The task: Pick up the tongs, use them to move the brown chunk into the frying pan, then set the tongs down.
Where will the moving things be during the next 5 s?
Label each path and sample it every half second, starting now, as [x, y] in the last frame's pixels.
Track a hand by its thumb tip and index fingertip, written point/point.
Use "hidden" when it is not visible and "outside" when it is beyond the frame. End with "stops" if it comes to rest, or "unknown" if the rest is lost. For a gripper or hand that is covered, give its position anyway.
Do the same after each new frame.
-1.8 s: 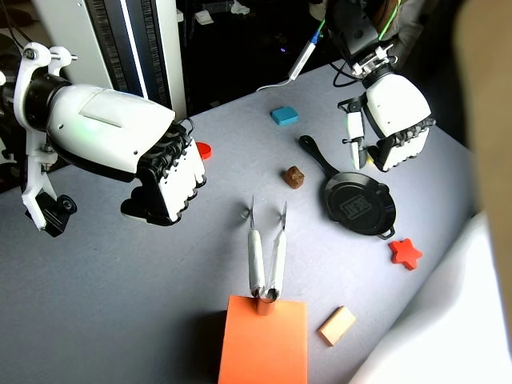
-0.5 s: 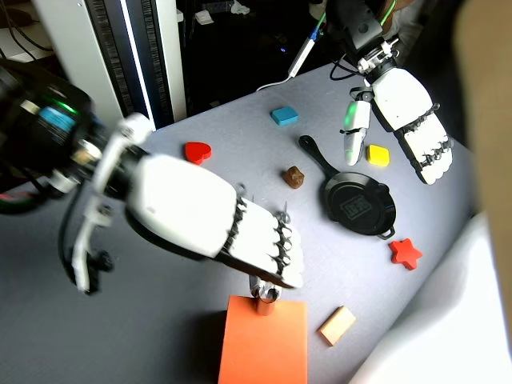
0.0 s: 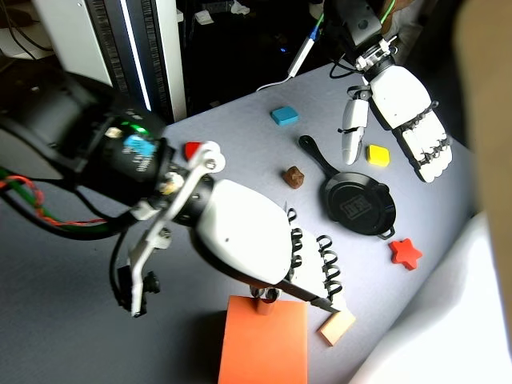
metal tongs: [267, 258] [267, 258] [267, 258] [267, 258] [267, 258] [268, 254] [270, 244] [266, 222] [261, 197] [256, 171] [254, 163]
orange box: [263, 342] [263, 342] [263, 342] [263, 342] [263, 342] [262, 342] [260, 343] [257, 342] [254, 339] [252, 337] [251, 337]
left robot hand: [254, 237]/[331, 267] [244, 248]/[331, 264] [242, 257]/[324, 272] [241, 262]/[318, 274] [244, 264]/[303, 268] [246, 262]/[294, 262] [248, 256]/[293, 254] [246, 234]/[289, 234] [242, 207]/[285, 211] [238, 181]/[281, 187] [238, 176]/[281, 180]
right robot hand: [349, 164]/[426, 182] [344, 164]/[419, 183] [358, 162]/[431, 174] [358, 159]/[428, 170] [354, 158]/[423, 168] [353, 157]/[420, 166] [354, 156]/[421, 165] [354, 156]/[420, 164] stops

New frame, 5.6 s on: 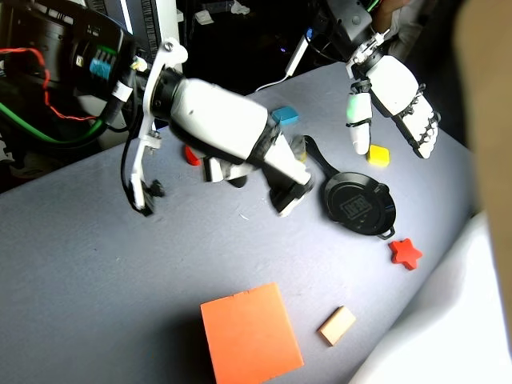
metal tongs: [252, 158] [237, 158] [256, 171] [270, 169] [272, 174] [269, 180] [268, 183] [266, 183] [269, 184] [268, 186] [289, 186]
brown chunk: hidden [294, 178] [294, 178] [294, 178] [294, 178] [294, 178] [294, 178] [296, 179] [303, 184] [305, 193] [325, 193]
left robot hand: [238, 178]/[282, 177] [224, 158]/[254, 179] [243, 164]/[269, 192] [258, 164]/[282, 190] [260, 168]/[282, 193] [258, 172]/[280, 198] [258, 174]/[276, 201] [260, 174]/[271, 200] [264, 175]/[267, 202] [263, 176]/[261, 202] [285, 177]/[282, 204]

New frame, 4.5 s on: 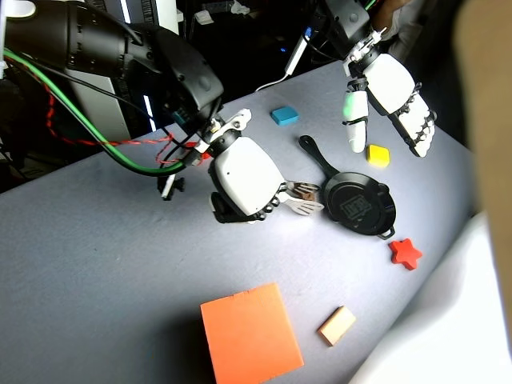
metal tongs: [268, 186] [289, 186] [322, 190] [331, 189] [333, 189] [324, 183] [281, 176] [256, 189] [244, 207] [239, 214] [239, 214]
brown chunk: [305, 193] [325, 193] [353, 201] [359, 200] stops
left robot hand: [263, 176]/[261, 202] [285, 177]/[282, 204] [319, 181]/[316, 208] [328, 179]/[327, 206] [330, 179]/[330, 207] [321, 174]/[323, 204] [277, 168]/[285, 197] [249, 177]/[264, 207] [232, 191]/[259, 225] [223, 196]/[265, 231] [218, 200]/[258, 238]
right robot hand: [357, 152]/[421, 157] [370, 149]/[430, 151] [381, 149]/[440, 148] [382, 150]/[440, 149] [382, 150]/[439, 150] [380, 150]/[437, 151] [369, 151]/[428, 154] [343, 152]/[405, 166] [326, 154]/[389, 175] [313, 155]/[378, 181] [313, 155]/[378, 182]

